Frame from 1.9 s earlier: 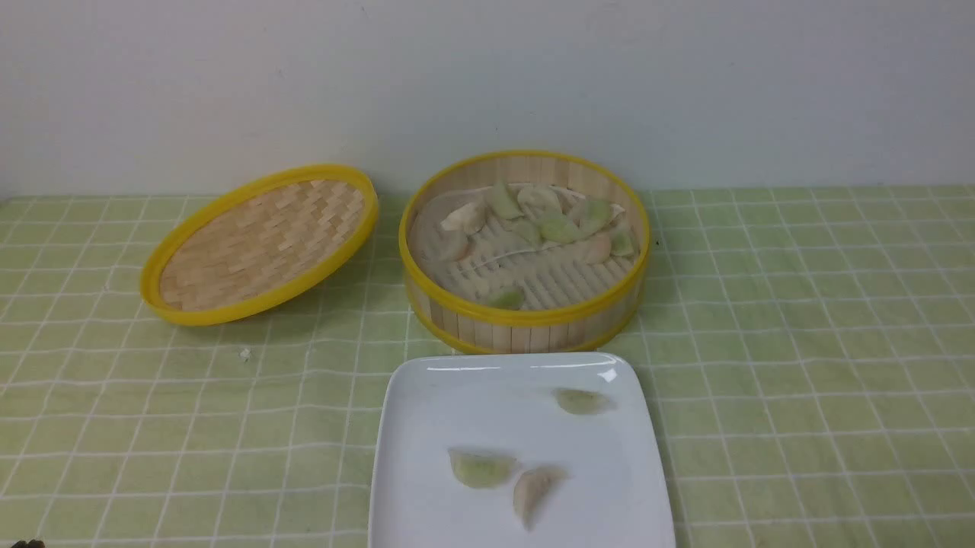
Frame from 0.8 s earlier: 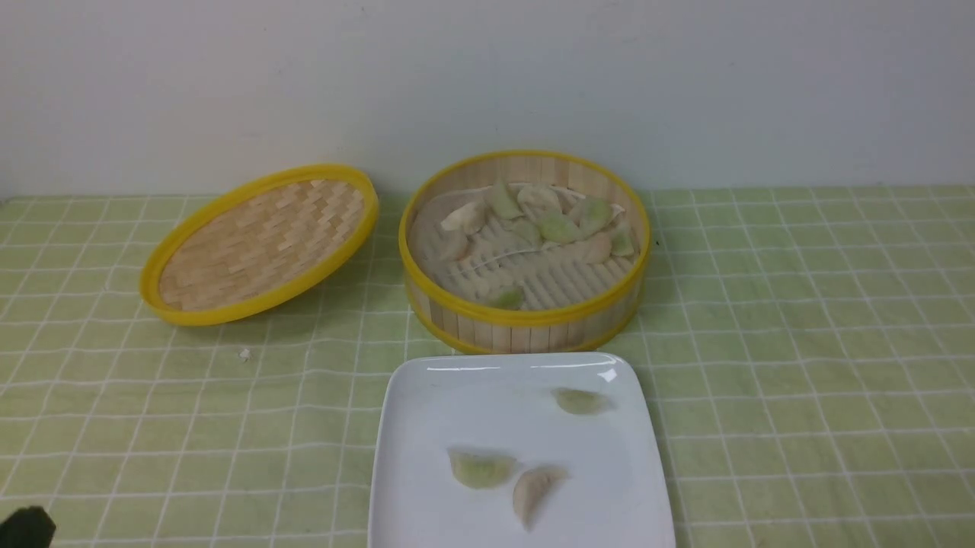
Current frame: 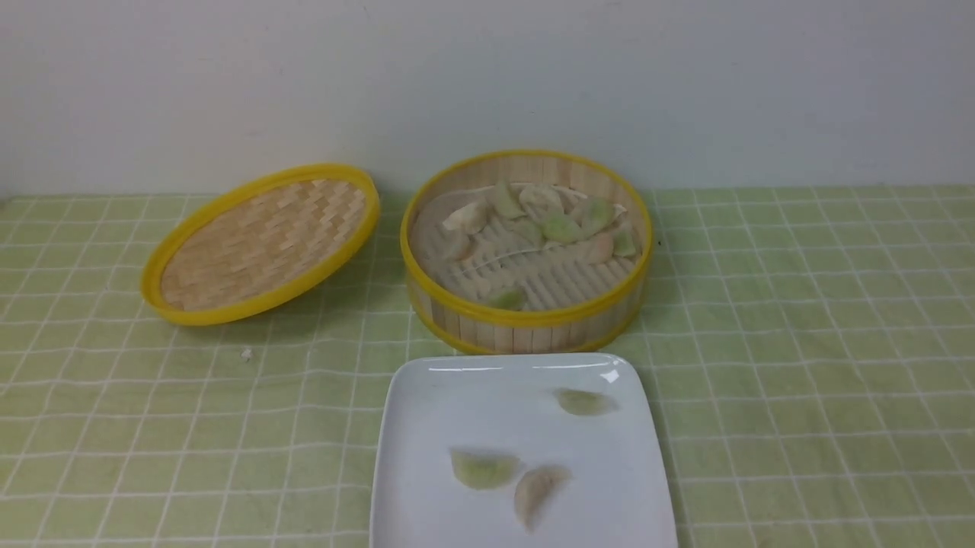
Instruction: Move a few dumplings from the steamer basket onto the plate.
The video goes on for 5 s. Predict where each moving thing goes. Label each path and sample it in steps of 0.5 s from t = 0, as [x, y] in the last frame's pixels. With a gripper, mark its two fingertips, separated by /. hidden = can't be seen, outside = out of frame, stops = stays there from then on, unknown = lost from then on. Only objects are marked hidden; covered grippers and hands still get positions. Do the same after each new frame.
pale beige dumpling: [454, 245] [454, 245] [454, 245] hidden hidden [474, 189] hidden [505, 428] [509, 431] stops
robot's left gripper: outside [289, 287]/[289, 287] [433, 226]/[433, 226] [453, 226]/[485, 241] [465, 248]/[480, 255] [454, 164]/[470, 170] [523, 325]/[540, 334] [493, 404]/[520, 426] [448, 276]/[449, 276] [270, 298]/[270, 298] [139, 244]/[139, 244]
robot's right gripper: outside outside outside outside outside [973, 364]/[973, 364] [956, 359]/[956, 359] [945, 335]/[945, 335] [745, 193]/[746, 193] [605, 220]/[625, 212] [573, 253]/[609, 228]

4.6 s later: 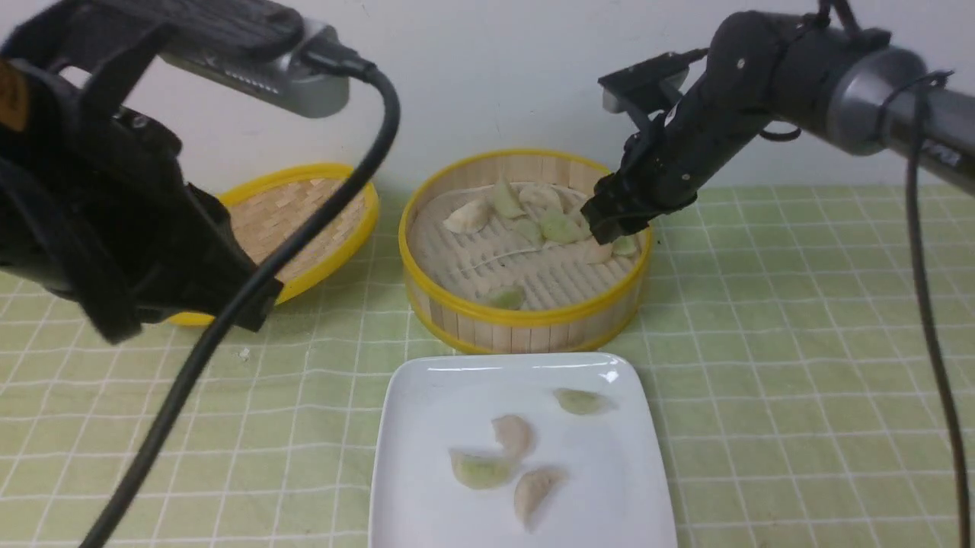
pink dumpling: [599, 247] hidden hidden [568, 212] [568, 202] [574, 287] [582, 397] [587, 463] stops
green dumpling: [506, 298] [506, 298] [506, 298] [506, 298] [506, 298] [506, 298] [506, 298] [505, 286] [502, 254] [519, 321] [545, 438]
robot's left gripper: [240, 288]/[240, 288] [131, 241]/[131, 241] [125, 238]/[125, 238] [124, 237]/[124, 237] [124, 237]/[124, 237] [124, 237]/[124, 237] [124, 237]/[124, 237] [137, 297]/[137, 297] stops
robot's right gripper: [599, 232]/[626, 219] [574, 264]/[609, 238] [577, 254]/[592, 242] [555, 209]/[563, 204] [549, 179]/[558, 175] [530, 386]/[539, 381] [508, 351]/[551, 331] [476, 263]/[521, 247] [492, 292]/[523, 281] [515, 255]/[551, 244] [569, 510]/[605, 490]

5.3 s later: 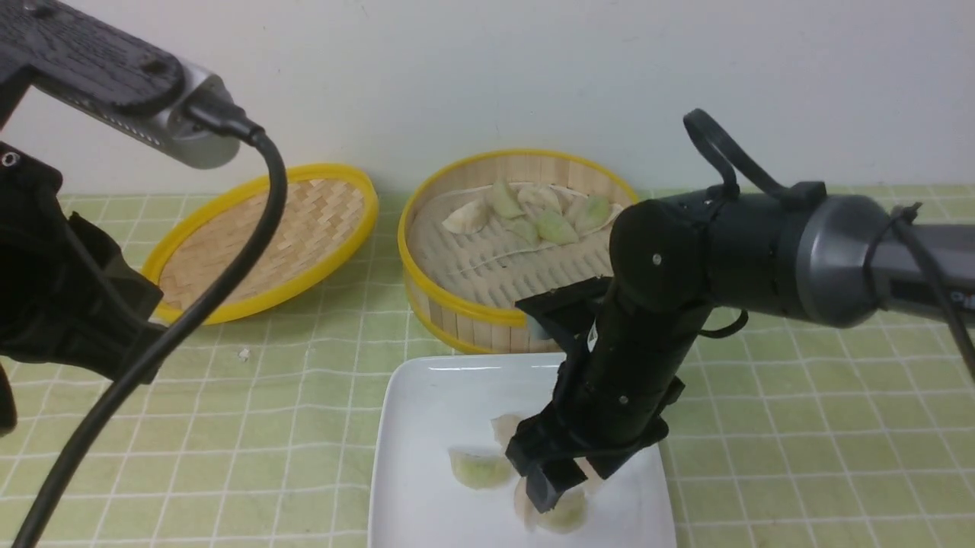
robot's left gripper: [139, 305]/[139, 305] [140, 306]/[140, 306] [172, 269]/[172, 269] [180, 254]/[180, 254] [25, 264]/[25, 264] outside outside outside outside stops
robot's right gripper: [543, 496]/[594, 471] [606, 360]/[628, 349] outside outside outside outside outside outside outside outside outside

